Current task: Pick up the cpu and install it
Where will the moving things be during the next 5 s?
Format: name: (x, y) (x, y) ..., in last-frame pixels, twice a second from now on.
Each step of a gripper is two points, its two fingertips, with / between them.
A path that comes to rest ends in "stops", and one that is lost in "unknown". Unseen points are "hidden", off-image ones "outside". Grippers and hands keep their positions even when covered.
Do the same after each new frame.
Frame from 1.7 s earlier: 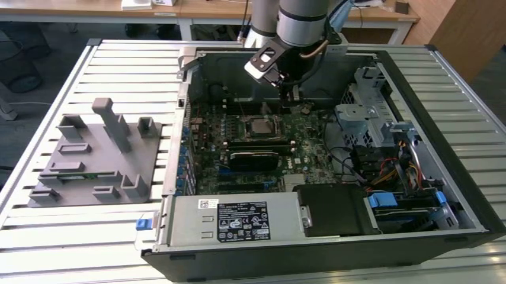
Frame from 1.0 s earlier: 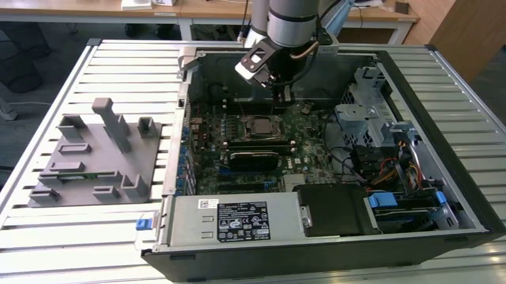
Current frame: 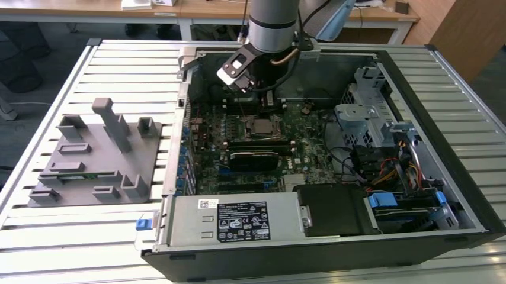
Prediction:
gripper: (262, 124)/(262, 124) (262, 124)/(262, 124) (260, 124)/(260, 124) (257, 125)/(257, 125) (255, 125)/(255, 125) (253, 126)/(253, 126) stops

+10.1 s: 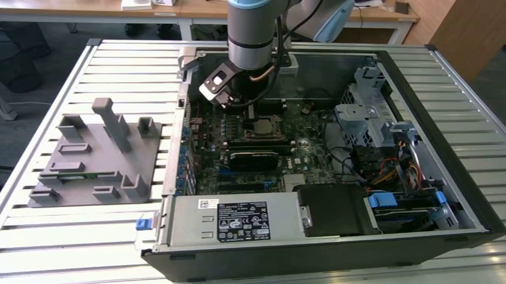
thin metal CPU socket lever: (244, 128) (244, 128) (244, 126) (244, 125) (244, 125) (244, 125) (244, 125) (244, 125) (243, 123) (243, 118) (243, 114)

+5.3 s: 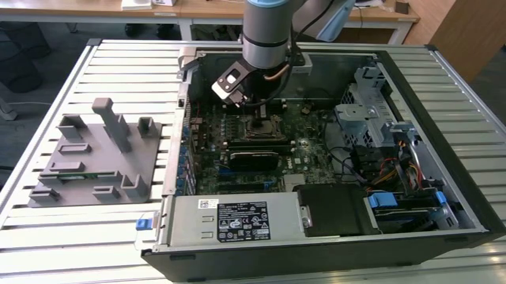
gripper: (256, 133)/(256, 133) (260, 133)/(260, 133) (262, 133)/(262, 132) (263, 133)/(263, 132) (263, 133)/(263, 132) (263, 132)/(263, 132) (264, 130)/(264, 130) (264, 128)/(264, 128) (264, 127)/(264, 127) stops

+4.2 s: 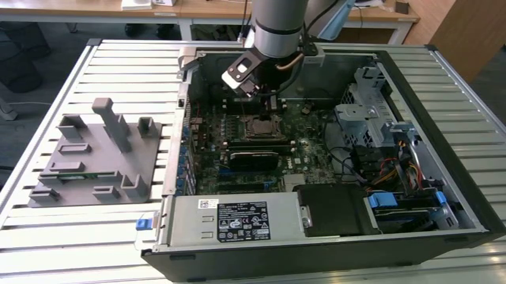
gripper: (264, 126)/(264, 126) (264, 125)/(264, 125) (265, 123)/(264, 123) (265, 118)/(265, 118) (265, 114)/(265, 114) stops

